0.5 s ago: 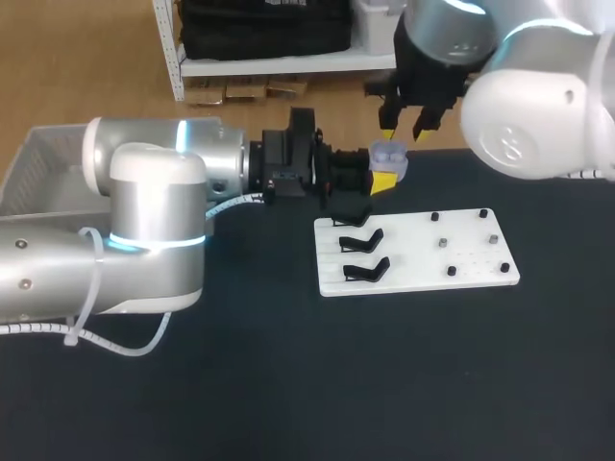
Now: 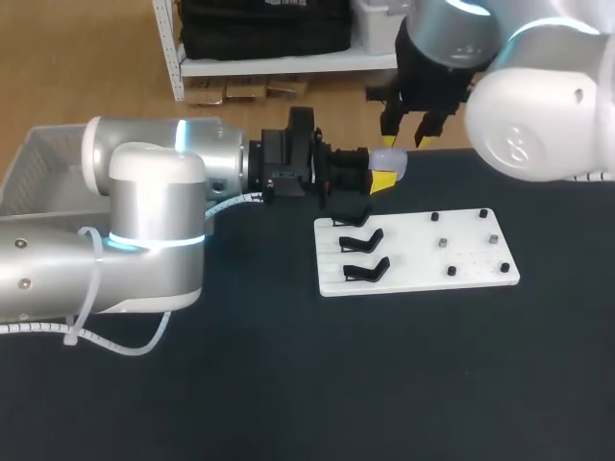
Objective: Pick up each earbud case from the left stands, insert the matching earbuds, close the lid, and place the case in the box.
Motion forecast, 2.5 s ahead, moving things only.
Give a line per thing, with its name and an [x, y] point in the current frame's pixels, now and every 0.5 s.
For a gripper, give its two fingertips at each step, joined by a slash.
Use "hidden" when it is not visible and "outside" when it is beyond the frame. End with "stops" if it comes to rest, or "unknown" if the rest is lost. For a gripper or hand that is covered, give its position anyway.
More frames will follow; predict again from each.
lavender earbud case: [388, 165] [358, 137] [282, 127] [190, 123] [159, 145] [176, 179]
robot's left gripper: [392, 166]/[394, 176] [376, 144]/[379, 154] [280, 107]/[284, 117] [181, 108]/[186, 117] [158, 151]/[162, 157] [157, 144]/[167, 163]
robot's right gripper: [394, 144]/[418, 145] [401, 115]/[442, 124] [416, 144]/[473, 167] stops

